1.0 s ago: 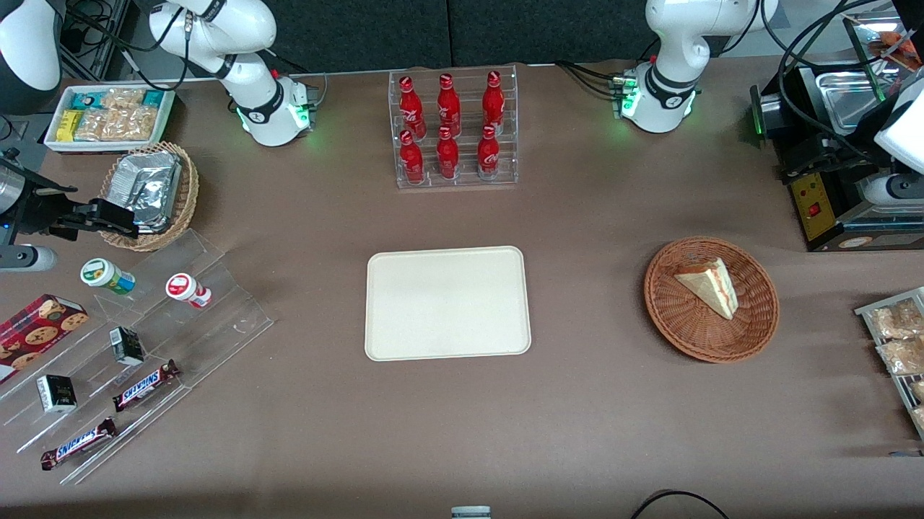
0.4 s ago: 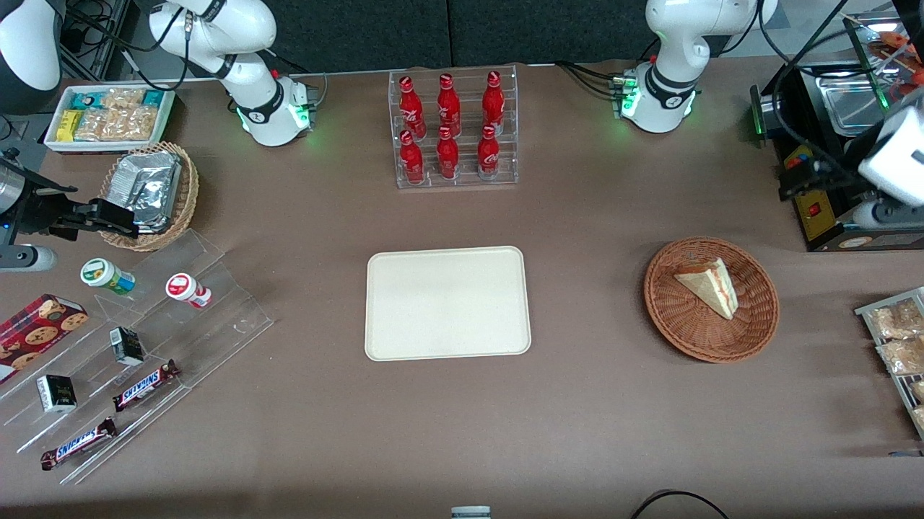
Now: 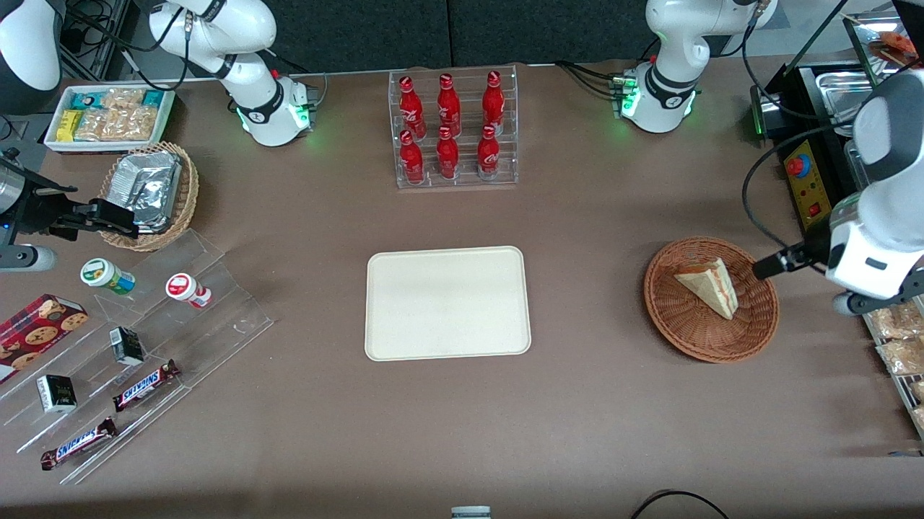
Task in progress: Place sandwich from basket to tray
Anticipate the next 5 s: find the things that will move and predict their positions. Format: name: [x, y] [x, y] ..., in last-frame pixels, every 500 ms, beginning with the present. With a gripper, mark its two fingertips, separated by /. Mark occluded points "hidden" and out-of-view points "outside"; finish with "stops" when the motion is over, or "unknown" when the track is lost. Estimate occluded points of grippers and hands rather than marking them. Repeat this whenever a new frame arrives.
triangular sandwich: [710, 285] [710, 285] [710, 285] [710, 285] [710, 285] [711, 286] [713, 291] [694, 288] [648, 273] [601, 260] [557, 273]
gripper: [760, 271]/[809, 253] [732, 299]/[764, 270] [711, 302]/[735, 272] [714, 288]/[734, 259] [708, 287]/[727, 259] [703, 290]/[718, 266] [704, 285]/[708, 279] [713, 273]/[716, 268] [684, 245]/[690, 241] [590, 237]/[597, 234] [513, 255]/[521, 254]

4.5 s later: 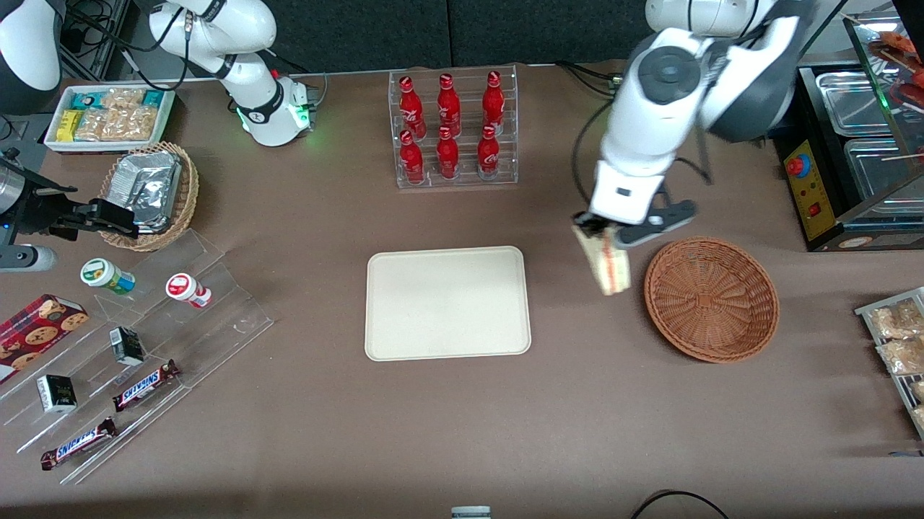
triangular sandwich: [603, 259] [559, 272] [515, 285] [472, 297] stops
gripper: [595, 238]/[602, 235] [516, 254]/[523, 252] [480, 271]/[487, 270] [471, 276]/[477, 275] [469, 284]/[476, 283] [456, 286]/[489, 281] [462, 279]/[505, 268] [530, 251]/[578, 231] [616, 213]/[672, 196] [740, 167]/[803, 160] [794, 138]/[854, 134]

